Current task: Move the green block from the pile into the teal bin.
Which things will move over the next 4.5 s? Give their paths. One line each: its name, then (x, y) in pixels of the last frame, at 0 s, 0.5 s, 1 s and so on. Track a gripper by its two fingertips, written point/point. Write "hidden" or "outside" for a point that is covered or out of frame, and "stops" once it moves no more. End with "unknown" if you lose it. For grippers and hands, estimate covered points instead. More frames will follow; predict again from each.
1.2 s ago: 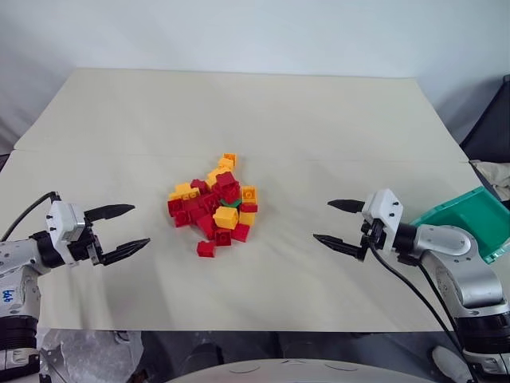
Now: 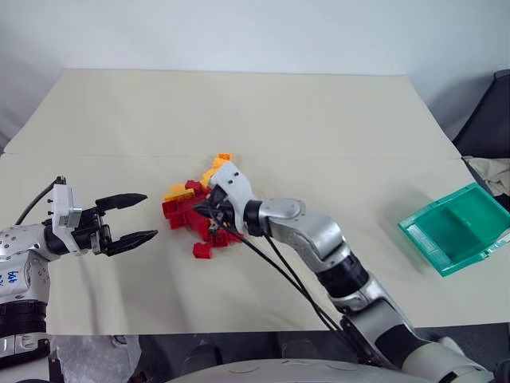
green block: hidden (225, 203) (224, 205) (225, 205) (225, 206) (226, 207) (266, 195) (335, 184) hidden hidden
red block: hidden (233, 158) (237, 141) (237, 141) (239, 141) (240, 140) (248, 140) (254, 140) stops
red block: hidden (258, 221) (256, 223) (257, 222) (258, 222) (260, 223) (267, 222) (272, 223) stops
red block: hidden (229, 175) (235, 172) (236, 172) (237, 171) (238, 171) (246, 171) (252, 171) stops
yellow block: hidden (219, 219) (217, 219) (218, 219) (215, 217) (211, 216) (219, 215) (227, 215) stops
left gripper: (147, 196)/(158, 231) (151, 193)/(162, 228) (156, 191)/(167, 227) (156, 195)/(167, 231) (154, 197)/(166, 233) (151, 199)/(165, 235) (186, 190)/(196, 229) (231, 183)/(237, 224) (256, 178)/(261, 218) (271, 175)/(275, 215)
right gripper: (192, 207)/(194, 210) (236, 183)/(237, 186) (279, 188)/(277, 197) (312, 189)/(300, 222) (267, 194)/(257, 222) (222, 199)/(215, 223) (262, 183)/(256, 201) (347, 174)/(339, 189) (431, 201)/(422, 210) (481, 217)/(472, 223)

